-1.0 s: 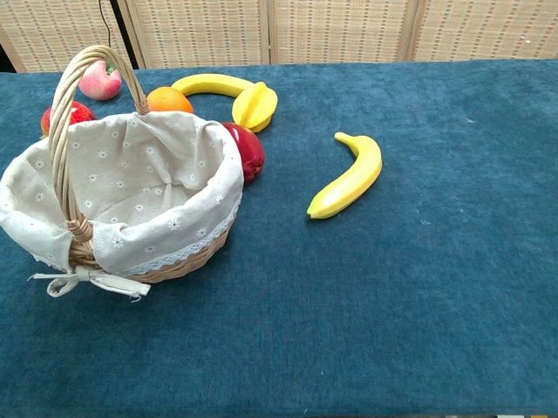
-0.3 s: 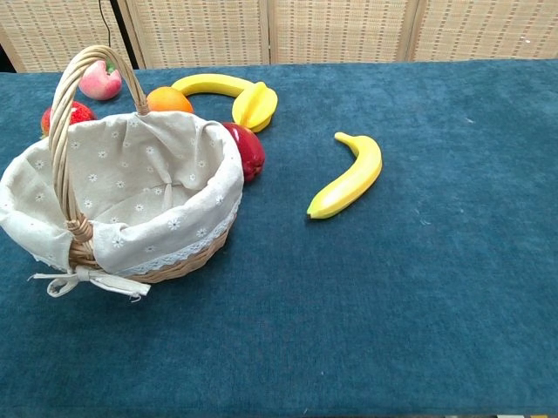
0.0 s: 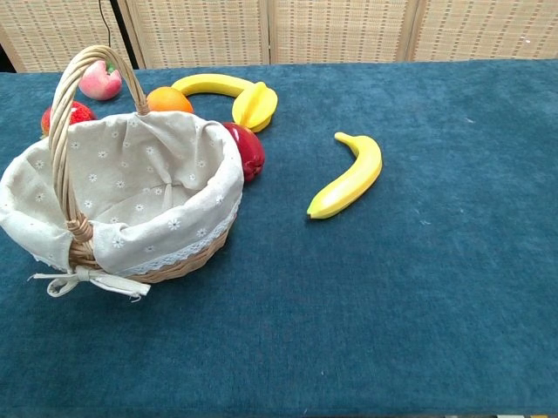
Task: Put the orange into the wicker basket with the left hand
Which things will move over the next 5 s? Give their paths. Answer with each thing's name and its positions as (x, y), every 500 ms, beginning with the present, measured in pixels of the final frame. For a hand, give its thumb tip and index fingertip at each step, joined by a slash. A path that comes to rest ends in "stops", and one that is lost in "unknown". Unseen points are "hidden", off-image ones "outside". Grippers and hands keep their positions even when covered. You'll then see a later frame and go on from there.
orange: (169, 108) (169, 108) (169, 108) (169, 108) (169, 108) (169, 108) (169, 108) (169, 108) (169, 108) (143, 94) (71, 49)
left robot hand: outside outside outside outside (0, 104)/(32, 25) (54, 118)/(106, 39) (104, 128)/(155, 62) (123, 136)/(175, 83) (131, 139)/(179, 89) (116, 120)/(155, 74) (64, 82)/(93, 22)

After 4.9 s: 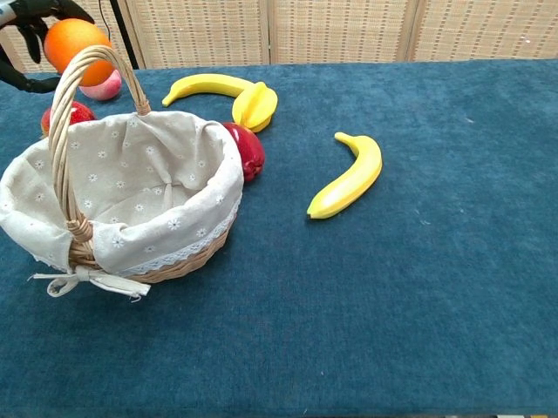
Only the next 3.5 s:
orange: (79, 52) (17, 29) (5, 40) (35, 82) (2, 124) (123, 193) (128, 205) (131, 201)
left robot hand: (64, 82)/(93, 22) outside outside (17, 122)/(58, 40) (1, 146)/(32, 48) (0, 128)/(8, 41) outside outside

